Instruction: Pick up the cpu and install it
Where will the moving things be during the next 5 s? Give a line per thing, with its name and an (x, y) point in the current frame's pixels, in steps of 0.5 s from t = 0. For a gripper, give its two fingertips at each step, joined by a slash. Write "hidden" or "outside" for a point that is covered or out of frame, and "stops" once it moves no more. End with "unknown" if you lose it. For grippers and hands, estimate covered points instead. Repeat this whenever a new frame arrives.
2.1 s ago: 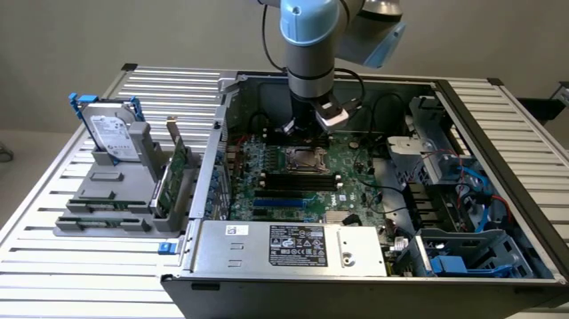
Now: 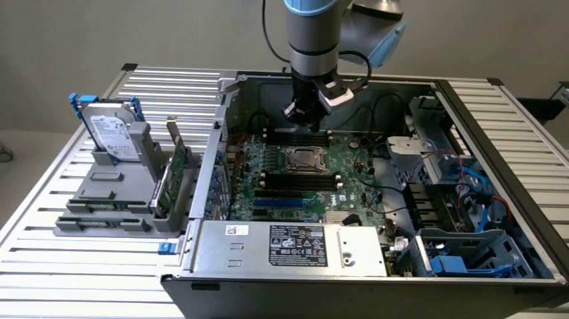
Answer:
gripper: (314, 130)/(314, 130) (314, 129)/(314, 129) (313, 132)/(314, 132) (313, 134)/(314, 134) (313, 136)/(314, 136) (313, 138)/(314, 138) (314, 141)/(314, 141) (314, 144)/(315, 144) (315, 148)/(315, 148) (308, 151)/(309, 150) (298, 153)/(298, 152)

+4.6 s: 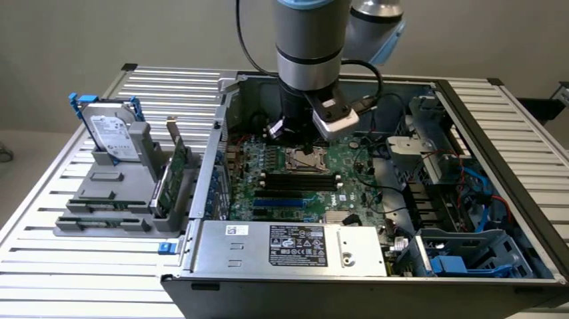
gripper: (307, 151)/(307, 151) (296, 152)/(296, 152) (294, 150)/(294, 149) (291, 149)/(291, 149) (291, 151)/(291, 151) (293, 154)/(294, 154) stops

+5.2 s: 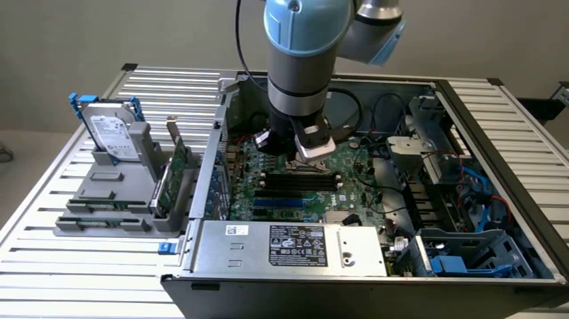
gripper: (290, 157)/(291, 157) (290, 158)/(290, 158) (289, 159)/(290, 159) (289, 160)/(289, 160) (288, 161)/(288, 161) (287, 163)/(287, 163) (286, 164)/(286, 164) (285, 166)/(285, 165) stops

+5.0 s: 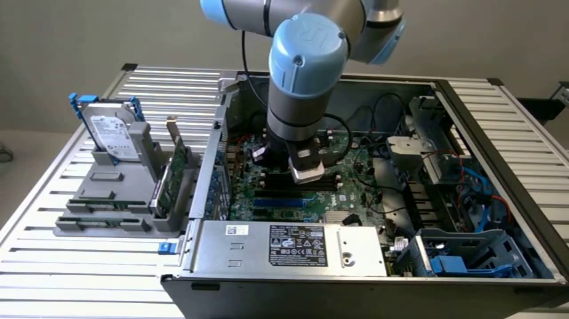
gripper: (283, 169)/(283, 168) (281, 168)/(281, 168) (277, 168)/(278, 168) (277, 166)/(277, 166) (277, 159)/(277, 159) (277, 151)/(277, 151) (278, 150)/(278, 150) (282, 151)/(282, 151) (290, 151)/(290, 151) (296, 153)/(296, 153) (297, 156)/(297, 156)

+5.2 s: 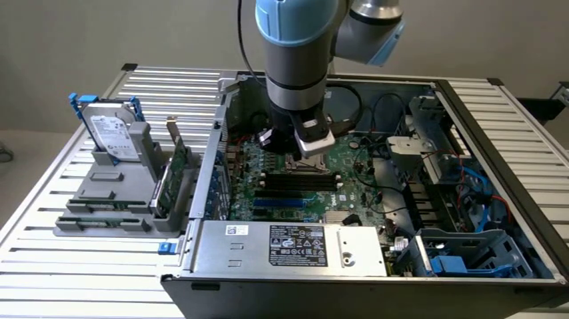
gripper: (297, 157)/(297, 157) (296, 158)/(296, 158) (294, 158)/(294, 157) (293, 158)/(293, 158) (291, 160)/(292, 160) (290, 162)/(290, 162) (289, 164)/(289, 164) stops

